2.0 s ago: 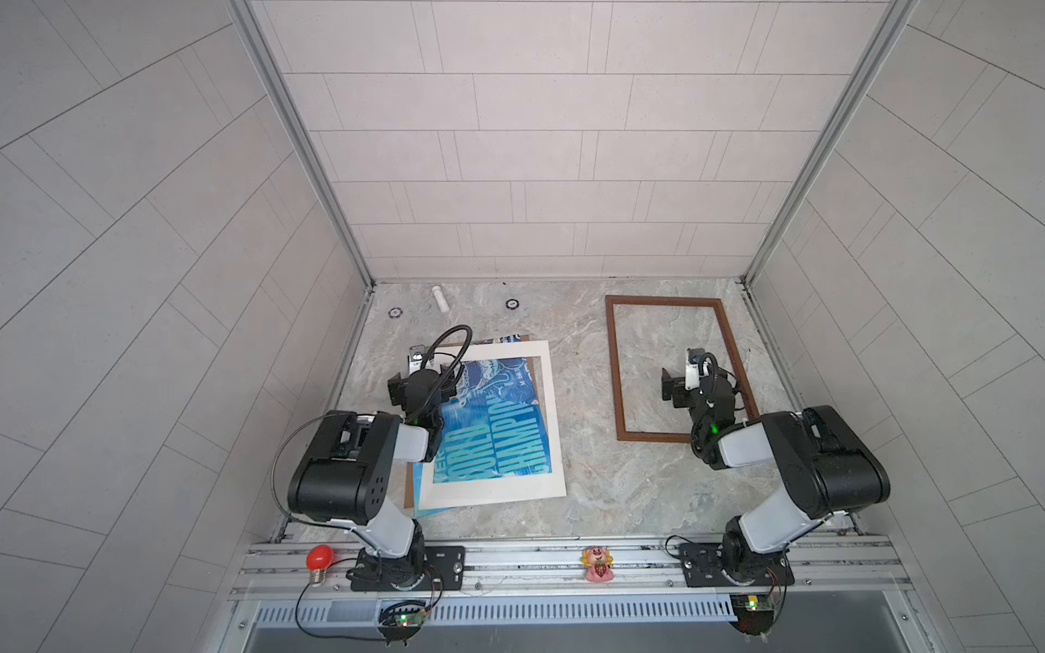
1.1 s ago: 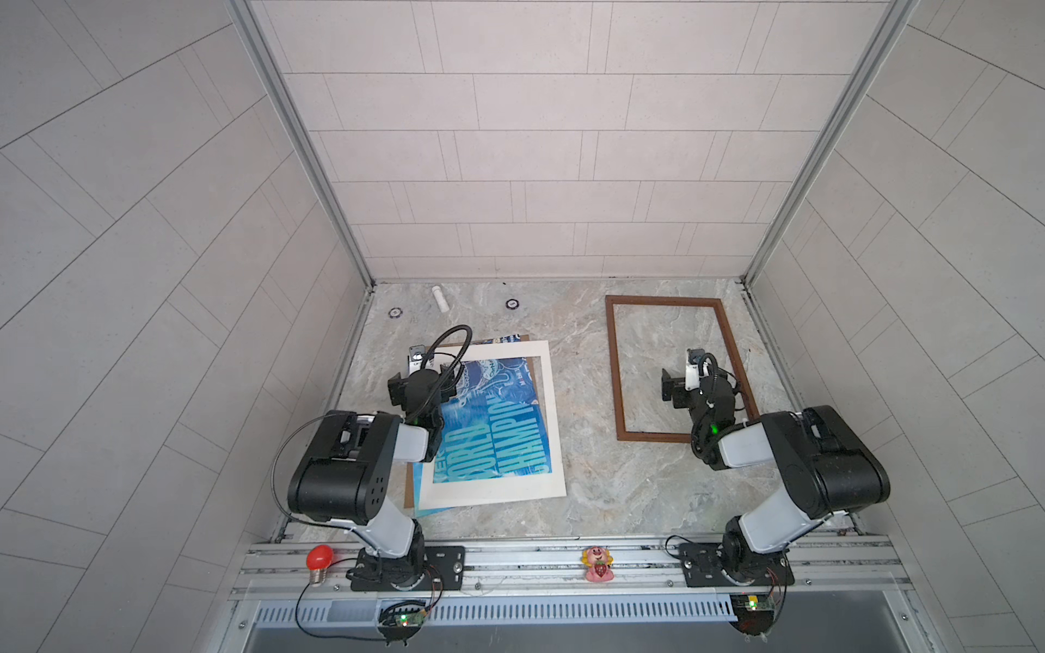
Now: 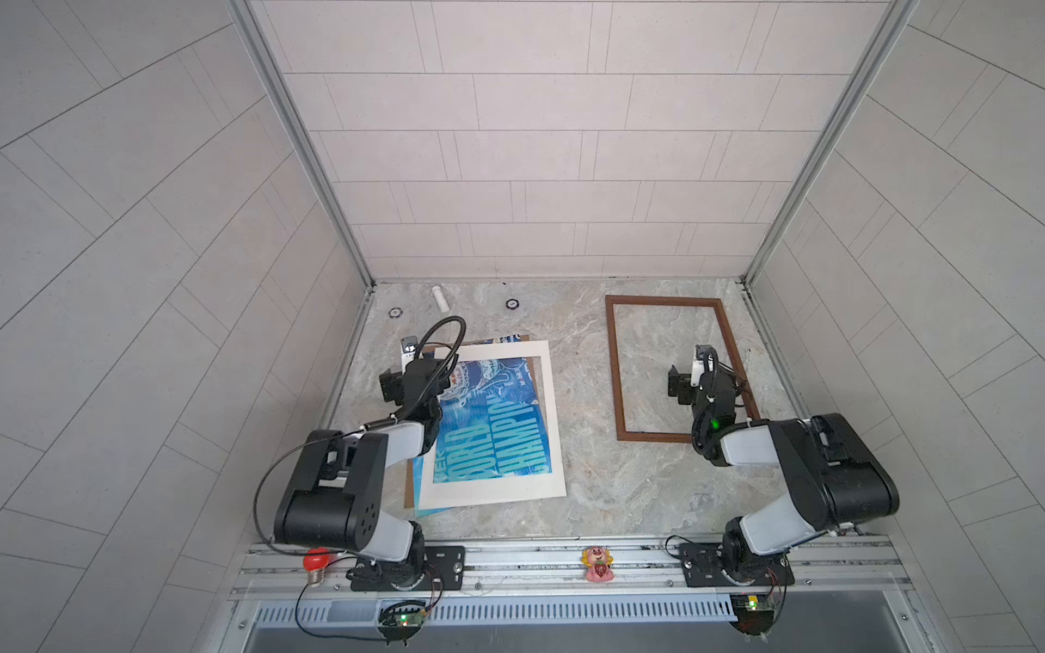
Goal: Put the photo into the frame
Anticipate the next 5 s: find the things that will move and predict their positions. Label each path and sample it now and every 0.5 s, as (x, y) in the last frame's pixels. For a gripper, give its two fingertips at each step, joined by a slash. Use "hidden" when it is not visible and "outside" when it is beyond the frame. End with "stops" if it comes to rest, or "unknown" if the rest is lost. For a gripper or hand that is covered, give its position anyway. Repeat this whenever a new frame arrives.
brown wooden picture frame: (676, 367) (676, 367) (676, 367) (676, 367) (676, 367) (671, 363) (664, 369) (663, 399) (661, 426) (655, 424) (650, 421)
left gripper: (387, 389)/(446, 384) (363, 374)/(424, 369) (421, 411)/(469, 408) (450, 432)/(488, 429) (457, 435)/(491, 434) (455, 434)/(489, 432) (455, 433)/(489, 432) (456, 436)/(490, 434) stops
right gripper: (673, 387)/(733, 387) (700, 349)/(753, 359) (643, 393)/(661, 416) (619, 400)/(633, 416) (606, 399)/(622, 408) (609, 401)/(623, 406) (609, 415)/(620, 418) (600, 443)/(610, 447) (591, 470)/(601, 473) stops

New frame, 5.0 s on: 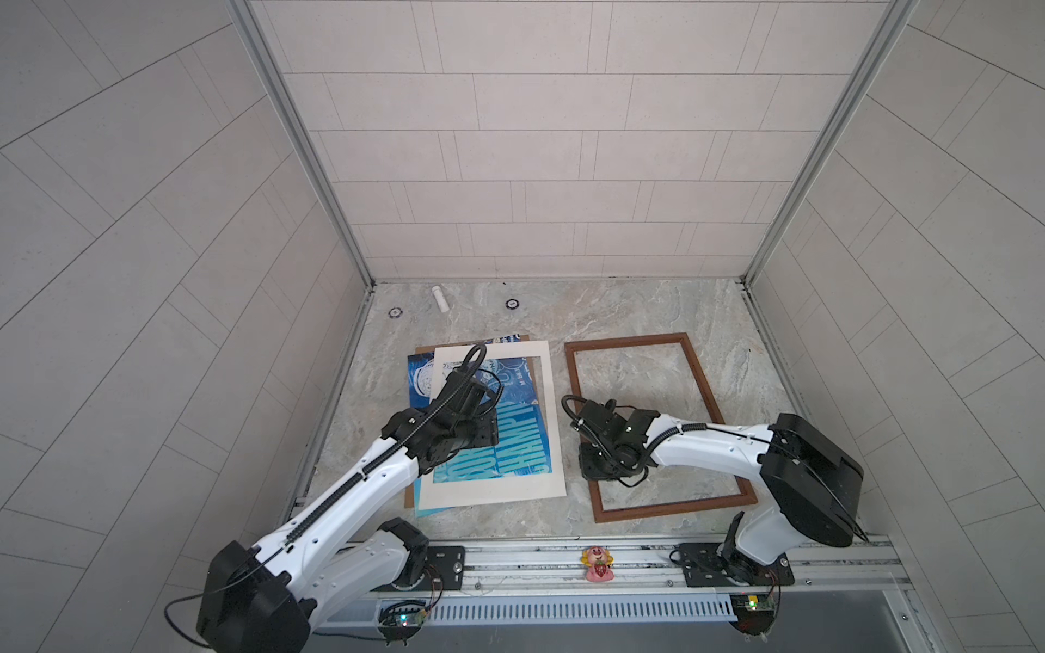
left gripper: (460, 442)/(495, 441) (460, 444)/(494, 442) (460, 444)/(493, 442) (462, 445)/(495, 444) (482, 465)/(508, 465) (491, 484)/(511, 482) (496, 486)/(514, 483) (501, 486)/(518, 483) (504, 486)/(520, 483) (505, 486)/(521, 483) (498, 482)/(513, 478)
right gripper: (583, 470)/(594, 473) (583, 463)/(593, 467) (586, 457)/(596, 460) (591, 451)/(601, 454) (562, 457)/(576, 466) (551, 460)/(566, 468) (549, 451)/(566, 462) (548, 441)/(566, 455) (544, 441)/(561, 453) (540, 443)/(549, 450) (544, 443)/(548, 447)

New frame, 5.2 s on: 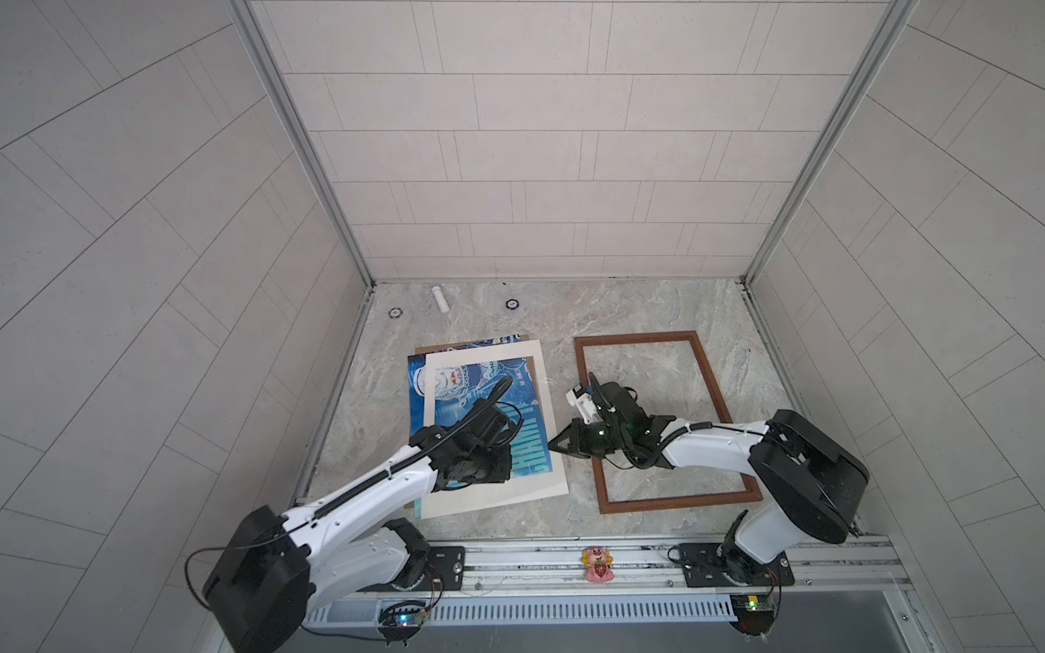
white mat board: (488, 423) (502, 434) (514, 444) stops
clear plastic sheet: (493, 420) (536, 415) (575, 411) (578, 411) (578, 415) (578, 418) (587, 416) (603, 408) (619, 400) (652, 399) (667, 402)
left gripper: (493, 478)/(508, 475) (504, 480)/(516, 475) (517, 484)/(526, 478) (521, 491)/(529, 484) (530, 479)/(535, 473) (539, 466)/(542, 460) (554, 438)/(555, 432) (573, 397)/(574, 391) (593, 355)/(593, 350) (648, 334)/(648, 330) (660, 350)/(660, 345)
right gripper: (547, 444)/(550, 447) (593, 433)/(595, 436) (634, 424)/(635, 428) (635, 424)/(637, 428) (633, 438)/(635, 442) (631, 452)/(633, 457) (641, 447)/(643, 452) (660, 426)/(663, 431) (679, 404)/(684, 410) (715, 411)/(720, 419) (732, 422)/(738, 430)

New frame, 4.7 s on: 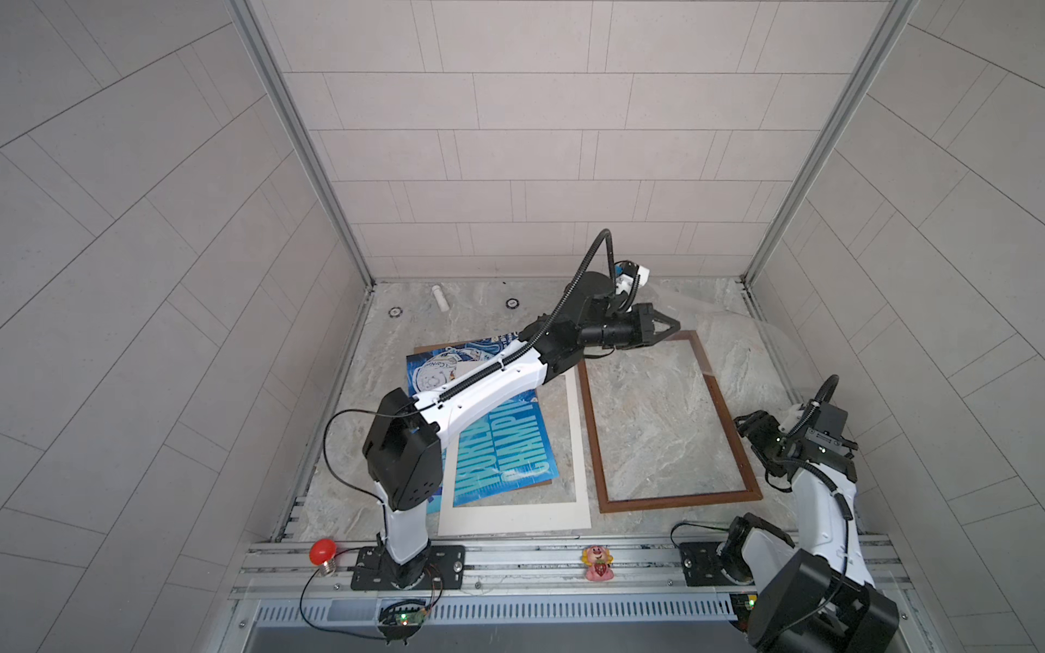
clear plastic sheet: (669, 400) (665, 405) (657, 408) (647, 408) stops
left gripper: (679, 328)/(679, 323) (643, 369)/(643, 364) (611, 395)/(611, 390) (596, 392)/(596, 387) (605, 400)/(605, 395) (610, 411)/(610, 407) (618, 395)/(618, 390) (669, 303)/(669, 298) (660, 345)/(660, 340) (637, 417)/(637, 413) (617, 434)/(616, 429)
right gripper: (735, 420)/(740, 428) (730, 424)/(737, 432) (722, 425)/(731, 435) (710, 423)/(727, 447) (710, 418)/(728, 451) (719, 412)/(736, 447) (728, 409)/(745, 444) (734, 406)/(741, 440) (742, 407)/(746, 441) (749, 409)/(753, 444) (714, 405)/(727, 436)

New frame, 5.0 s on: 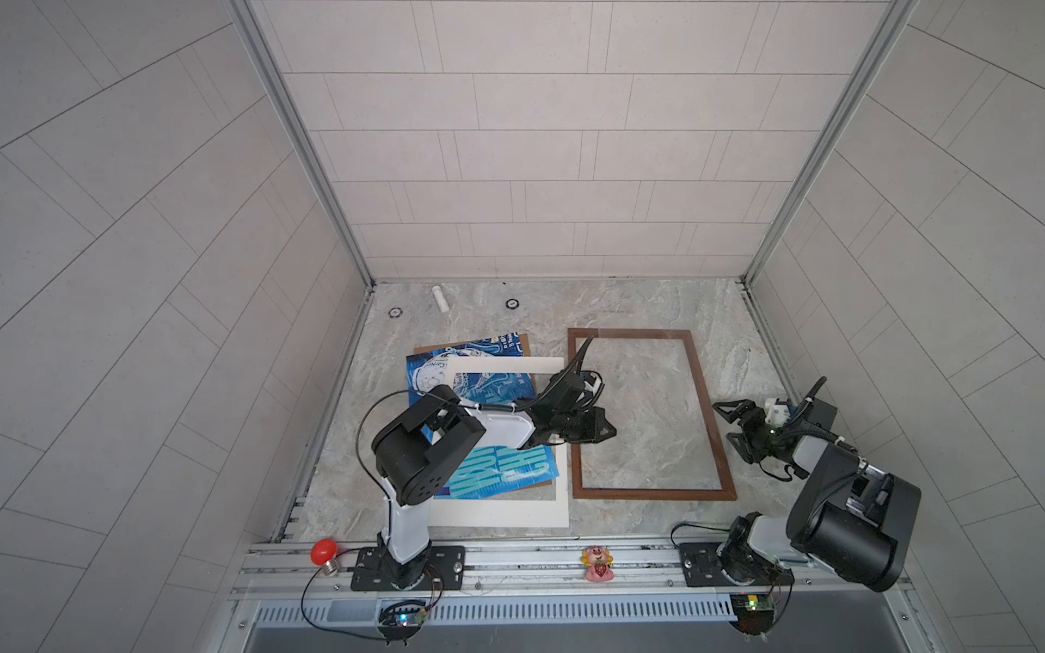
left gripper: (617, 434)/(616, 429) (616, 439)/(614, 434) (615, 438)/(614, 433) (619, 426)/(619, 421) (620, 419)/(620, 414) (618, 418)/(618, 413) (609, 426)/(609, 422) (596, 434)/(596, 429) (589, 435)/(589, 430) stops
right gripper: (714, 405)/(727, 436) (707, 408)/(723, 438) (703, 409)/(721, 437) (702, 420)/(716, 441) (700, 422)/(713, 440) (700, 428)/(707, 437) (696, 434)/(698, 439) (688, 434)/(690, 439) (686, 430)/(687, 435) stops

